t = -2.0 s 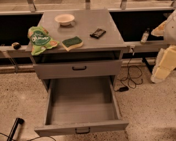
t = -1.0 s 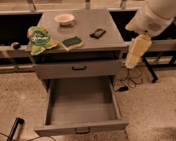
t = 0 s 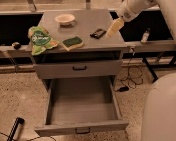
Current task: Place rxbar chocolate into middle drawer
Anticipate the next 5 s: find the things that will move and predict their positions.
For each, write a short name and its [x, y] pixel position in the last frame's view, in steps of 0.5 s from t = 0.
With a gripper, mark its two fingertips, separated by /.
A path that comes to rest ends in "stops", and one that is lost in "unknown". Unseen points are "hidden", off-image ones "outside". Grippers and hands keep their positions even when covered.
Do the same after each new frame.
robot gripper with yellow fingers: [107, 37]/[115, 11] [105, 34]/[115, 10] [98, 30]/[112, 10] [94, 33]/[108, 14] [94, 37]/[107, 19] [93, 38]/[106, 23] [92, 40]/[104, 28] [93, 39]/[101, 30] [94, 37]/[100, 29] [96, 36]/[101, 28] [98, 37]/[103, 28]

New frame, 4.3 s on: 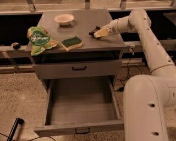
black chocolate rxbar: [96, 32] [98, 32] [100, 33] [101, 33] [99, 42] [103, 49] [105, 56] [106, 68] [104, 77] [100, 84] [97, 91]
robot gripper with yellow fingers: [95, 36]/[101, 28] [97, 37]/[103, 28] [99, 38]/[104, 27] [100, 39]/[105, 27] [99, 47]/[104, 36] [103, 55]/[107, 43] [104, 61]/[108, 50] [108, 73]/[108, 61] [106, 82]/[105, 70] [101, 89]/[101, 77] [97, 96]/[98, 84]

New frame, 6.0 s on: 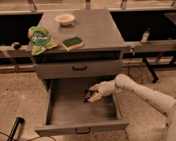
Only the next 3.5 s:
black chocolate rxbar: [88, 96] [85, 98] [83, 101] [83, 105] [83, 106] [84, 106] [85, 105] [86, 104]
robot gripper with yellow fingers: [89, 101]/[89, 90] [86, 102]/[86, 92] [84, 105]/[84, 94] [84, 108]/[83, 97] [84, 110]/[83, 99] [84, 109]/[83, 99] [86, 111]/[85, 94] [87, 113]/[86, 91]

